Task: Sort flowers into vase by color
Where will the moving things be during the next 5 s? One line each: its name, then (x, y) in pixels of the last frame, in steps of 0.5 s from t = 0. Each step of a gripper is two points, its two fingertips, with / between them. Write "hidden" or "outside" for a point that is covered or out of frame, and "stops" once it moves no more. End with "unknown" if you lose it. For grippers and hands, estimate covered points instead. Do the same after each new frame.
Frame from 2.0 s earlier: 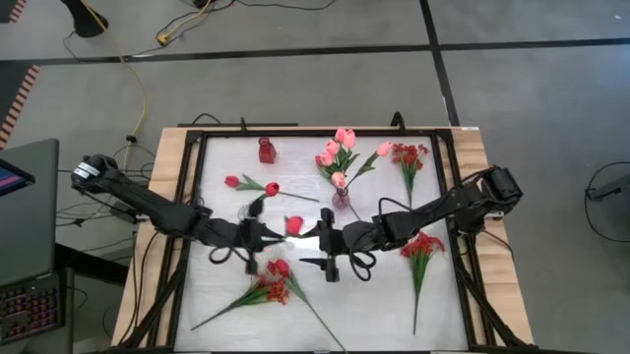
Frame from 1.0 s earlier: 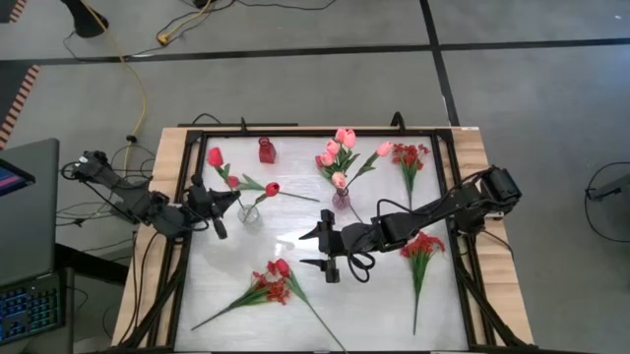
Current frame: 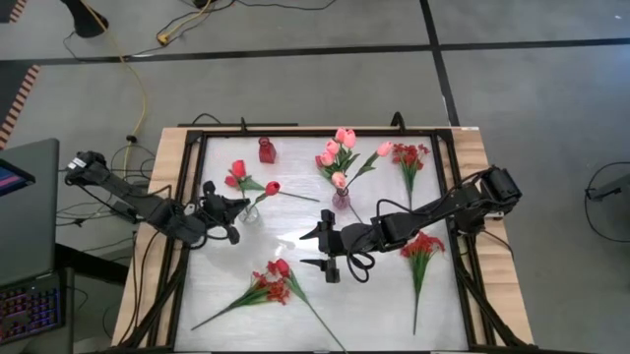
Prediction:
red tulip: (337, 187) (337, 187) (337, 187) (337, 187) (337, 187) (337, 187) (337, 187) (335, 189) (359, 169) (377, 137) (387, 113)
robot's left gripper: (250, 201)/(250, 201) (252, 200)/(252, 200) (250, 197)/(254, 204) (245, 197)/(249, 208) (244, 205)/(245, 217) (244, 206)/(245, 218) (244, 206)/(245, 218) (244, 207)/(245, 219) (238, 202)/(238, 214) (232, 206)/(230, 219) (229, 212)/(225, 225)
robot's right gripper: (301, 261)/(300, 239) (301, 262)/(301, 240) (301, 262)/(301, 240) (301, 262)/(301, 240) (333, 261)/(338, 243) (356, 222)/(367, 210) (352, 220)/(364, 209) (365, 213)/(365, 213) (378, 191)/(378, 191) (391, 172)/(391, 172) (409, 156)/(409, 156)

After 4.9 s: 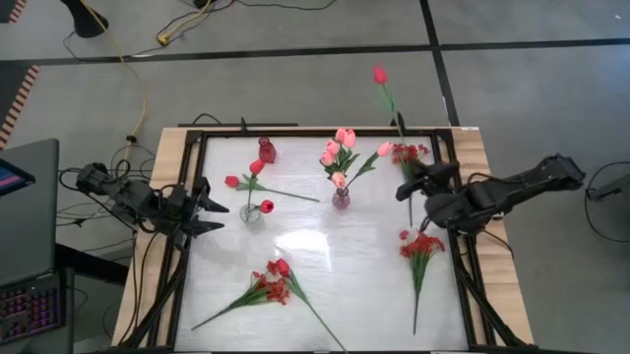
red tulip: (392, 111) (366, 123) (312, 195) (279, 235) (256, 259) (254, 260) (252, 263) (244, 238) (227, 202) (222, 186) (220, 182)
robot's left gripper: (230, 212)/(226, 225) (228, 212)/(224, 225) (250, 234)/(244, 247) (281, 259)/(276, 274) (290, 262)/(286, 278) (288, 266)/(286, 274) (286, 272)/(286, 272) (271, 248)/(271, 248) (240, 207)/(240, 207) (238, 193)/(238, 193) (232, 189)/(232, 189)
robot's right gripper: (408, 157)/(408, 157) (395, 167)/(395, 167) (348, 223)/(348, 223) (311, 259)/(311, 259) (304, 268)/(304, 268) (303, 265)/(303, 265) (303, 270)/(303, 266) (301, 277)/(304, 256) (301, 260)/(306, 241) (300, 251)/(305, 232) (300, 247)/(305, 229)

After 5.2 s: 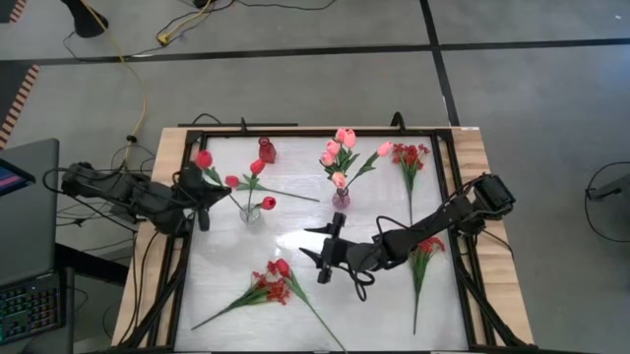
red tulip: (222, 183) (223, 184) (228, 187) (240, 193) (249, 195) stops
robot's left gripper: (232, 191)/(232, 191) (235, 192)/(235, 192) (238, 194)/(238, 194) (247, 198)/(247, 198) (252, 199)/(252, 199) (249, 198)/(252, 205) (246, 205)/(248, 214) (236, 204)/(238, 213) stops
robot's right gripper: (300, 247)/(305, 228) (300, 247)/(306, 229) (300, 247)/(306, 229) (301, 248)/(306, 230) (301, 249)/(306, 230) (301, 249)/(306, 230) (301, 250)/(306, 232) (302, 239)/(309, 224) (300, 225)/(309, 213) (299, 213)/(309, 202) (297, 210)/(308, 201)

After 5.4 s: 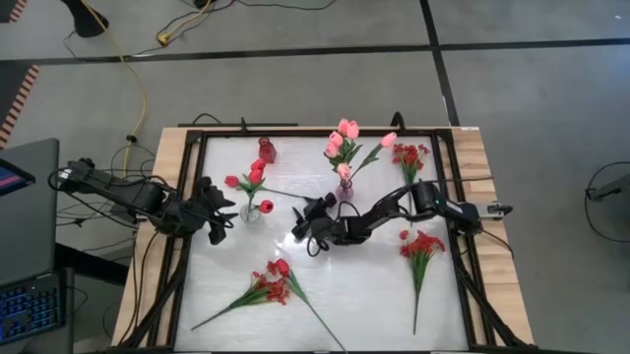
red tulip: (268, 189) (266, 189) (265, 190) (262, 197) (260, 199) (260, 200) (260, 200) (270, 183) (291, 150) (283, 151) (272, 159)
robot's left gripper: (235, 205)/(238, 214) (235, 205)/(238, 214) (235, 205)/(238, 214) (235, 205)/(238, 214) (235, 205)/(238, 214) (235, 205)/(238, 214) (235, 205)/(238, 214) (234, 207)/(237, 216) (234, 209)/(236, 217) (238, 209)/(239, 218) (239, 216)/(236, 226)
robot's right gripper: (294, 207)/(305, 197) (292, 194)/(304, 187) (290, 208)/(299, 200) (284, 213)/(291, 206) (289, 222)/(295, 214) (295, 225)/(301, 217) (300, 225)/(300, 225) (303, 211)/(303, 211) (325, 189)/(326, 189) (337, 192)/(337, 192) (323, 200)/(323, 200)

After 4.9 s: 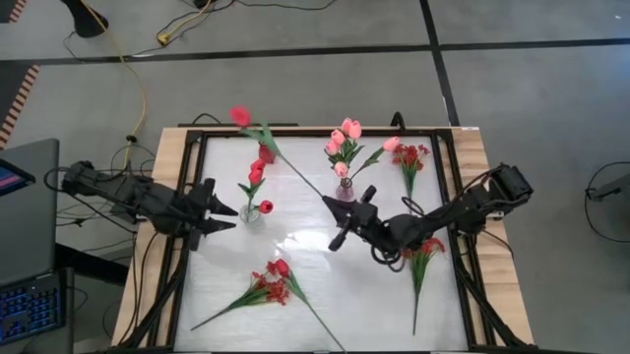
red tulip: (276, 151) (256, 190) (224, 222) (223, 222) (222, 222) (222, 225) (222, 225) (220, 215) (223, 206) (228, 196) (216, 181)
robot's left gripper: (238, 215)/(237, 225) (245, 232)/(239, 244) (264, 237)/(259, 249) (267, 236)/(263, 248) (262, 231)/(260, 243) (261, 237)/(261, 237) (261, 237)/(261, 237) (258, 233)/(258, 233) (243, 221)/(243, 221) (242, 209)/(242, 209) (230, 196)/(230, 196)
robot's right gripper: (324, 197)/(324, 197) (313, 221)/(313, 221) (290, 241)/(290, 241) (286, 242)/(286, 242) (286, 242)/(286, 242) (286, 242)/(286, 242) (284, 247)/(286, 238) (283, 255)/(286, 233) (281, 249)/(285, 228) stops

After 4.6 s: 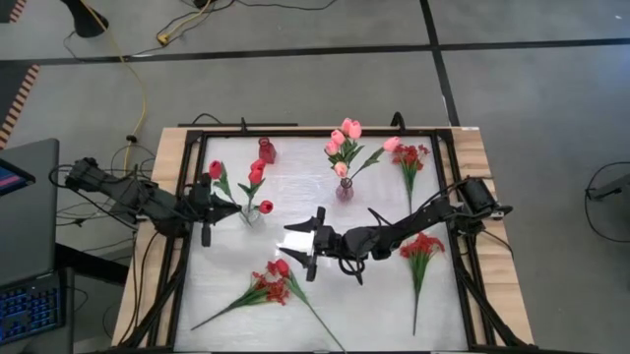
red tulip: (229, 194) (213, 178) (216, 174) (219, 176) (221, 177) (224, 180) (229, 184) (229, 187) (228, 189) stops
robot's left gripper: (241, 208)/(241, 208) (229, 194)/(229, 194) (231, 189)/(231, 189) (232, 190)/(232, 190) (235, 191)/(235, 191) (238, 194)/(238, 194) (241, 200)/(241, 200) (242, 200)/(243, 202) (241, 202)/(244, 210) (232, 209)/(235, 219) (230, 222)/(232, 232)

